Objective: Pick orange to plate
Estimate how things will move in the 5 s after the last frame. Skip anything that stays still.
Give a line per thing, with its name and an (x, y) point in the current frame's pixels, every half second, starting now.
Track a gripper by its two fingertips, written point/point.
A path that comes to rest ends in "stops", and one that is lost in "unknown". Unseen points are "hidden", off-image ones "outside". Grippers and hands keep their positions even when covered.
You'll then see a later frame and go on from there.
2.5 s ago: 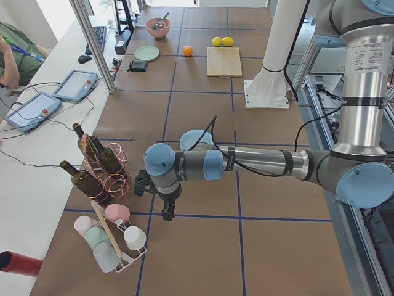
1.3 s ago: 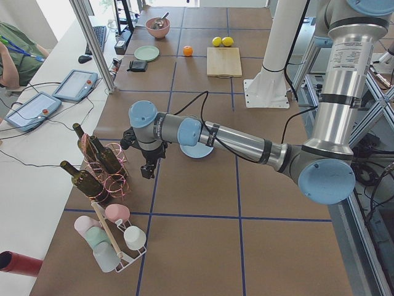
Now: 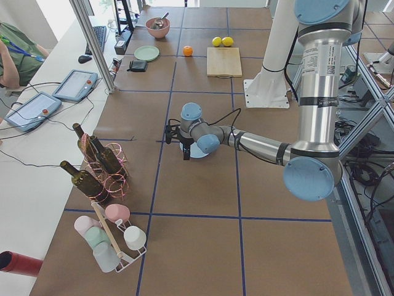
light blue plate: (196, 144) (196, 144) (196, 144) (196, 144) (196, 144) (193, 141) (186, 135) (179, 130) (177, 104) (183, 92) (193, 89)
robot's left gripper: (185, 159)/(185, 144) (191, 160)/(191, 146) (196, 163)/(196, 149) (197, 164)/(197, 151) (198, 160)/(198, 156) (198, 159)/(198, 156) (195, 155)/(195, 155) (181, 144)/(181, 143) (172, 114)/(172, 113) (190, 97)/(189, 97) (199, 99)/(199, 99)

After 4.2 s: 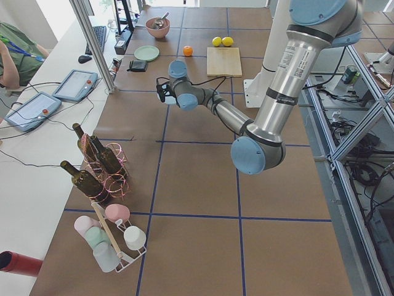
light blue plate: (176, 94) (188, 90) (194, 90) stops
robot's left gripper: (178, 104)/(178, 104) (195, 97)/(195, 97) (200, 100)/(199, 100) (196, 102)/(193, 94) (185, 103)/(183, 91) (180, 105)/(181, 92) (178, 113)/(179, 101) (175, 116)/(176, 104) stops
robot's right gripper: (185, 6)/(185, 3) (186, 7)/(186, 4) (186, 9)/(186, 6) (185, 12)/(186, 9) (183, 24)/(183, 20) (184, 38)/(184, 33) (185, 48)/(184, 42) (187, 53)/(186, 46) (187, 54)/(186, 47) (188, 56)/(187, 49) (188, 56)/(187, 50)

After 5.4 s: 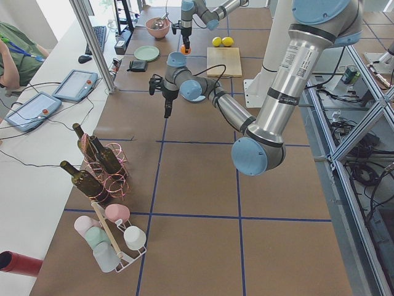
orange: (185, 49) (183, 52) (187, 63) (190, 75) (192, 85) (193, 89) stops
robot's left gripper: (166, 118)/(167, 105) (154, 124)/(158, 113) (147, 139)/(154, 127) (152, 162)/(161, 147) (155, 176)/(164, 159) (157, 179)/(165, 162) (155, 184)/(165, 166) (156, 197)/(166, 178) (169, 211)/(178, 190) stops
robot's right gripper: (187, 54)/(185, 49) (184, 55)/(183, 50) (188, 67)/(186, 62) (191, 80)/(190, 74) (193, 91)/(191, 84) (194, 93)/(193, 84) (195, 76)/(193, 67) (191, 49)/(189, 41) (185, 29)/(183, 22) (184, 14)/(182, 9) (190, 3)/outside

